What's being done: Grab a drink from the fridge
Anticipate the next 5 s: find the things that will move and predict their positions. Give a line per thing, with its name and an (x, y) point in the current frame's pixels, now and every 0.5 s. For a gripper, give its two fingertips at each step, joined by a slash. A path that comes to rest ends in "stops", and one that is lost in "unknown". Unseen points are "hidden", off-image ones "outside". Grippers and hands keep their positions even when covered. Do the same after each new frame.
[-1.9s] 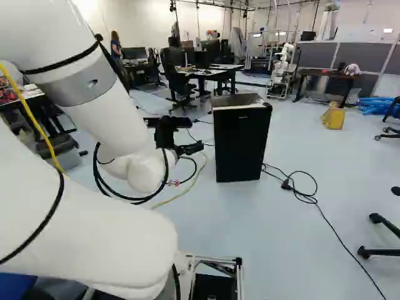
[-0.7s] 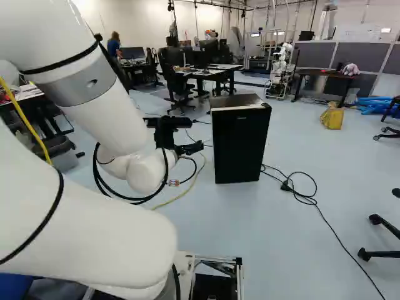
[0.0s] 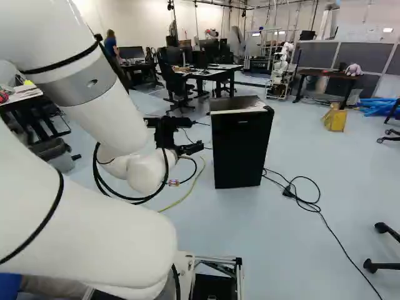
black mini fridge door: (241, 150) (238, 153) (236, 157) (234, 160) (237, 163) (239, 166) (236, 168) stops

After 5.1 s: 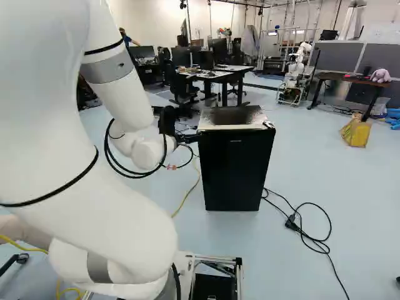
black gripper with orange fingertips: (201, 134)/(176, 126) (203, 135)/(178, 127) (205, 138)/(182, 129) (208, 140)/(186, 132) (208, 140)/(187, 132) (207, 139)/(187, 130) (207, 140)/(188, 131) (208, 142)/(191, 132) (209, 143)/(193, 132) (210, 144)/(195, 132) (211, 144)/(197, 133)

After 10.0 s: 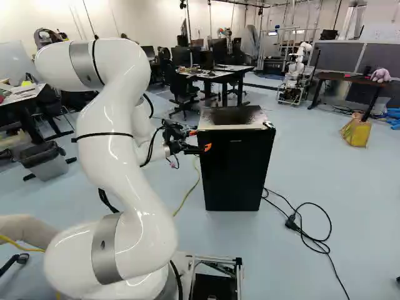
black mini fridge door: (234, 169) (234, 169) (234, 169) (234, 172) (235, 174) (235, 175) (235, 176) (237, 179) (239, 184) (243, 188) (248, 193)
black gripper with orange fingertips: (211, 145)/(198, 132) (212, 145)/(199, 132) (212, 146)/(199, 133) (213, 147)/(200, 134) (214, 150)/(201, 137) (216, 154)/(202, 139) (218, 157)/(203, 142) (221, 164)/(206, 148) (225, 172)/(211, 154) (233, 182)/(220, 162) (243, 193)/(233, 170)

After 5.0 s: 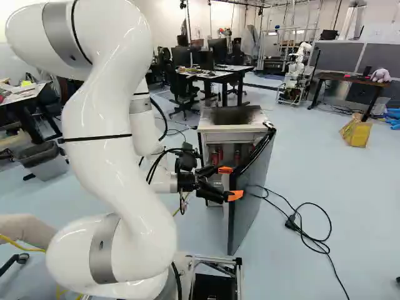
black mini fridge door: (248, 193) (255, 195) (262, 197) (271, 199) (282, 200) (289, 200) stops
black gripper with orange fingertips: (243, 193)/(233, 170) (256, 201)/(250, 174) (268, 208)/(266, 178) (282, 212)/(284, 180) (297, 214)/(303, 181) (308, 216)/(318, 183) (311, 219)/(319, 185) (312, 211)/(306, 177) (301, 198)/(284, 168) (281, 186)/(260, 163) (263, 178)/(237, 160)

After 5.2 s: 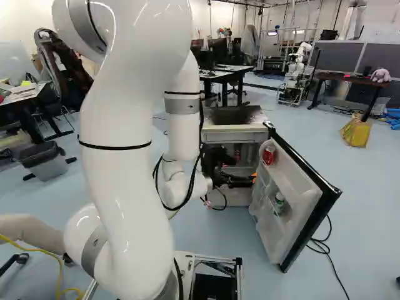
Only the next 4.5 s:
black gripper with orange fingertips: (257, 176)/(229, 159) (252, 175)/(224, 160) (248, 174)/(220, 160) (244, 173)/(216, 160) (243, 171)/(216, 159) (242, 169)/(216, 157) (241, 167)/(216, 156) (241, 165)/(216, 154) stops

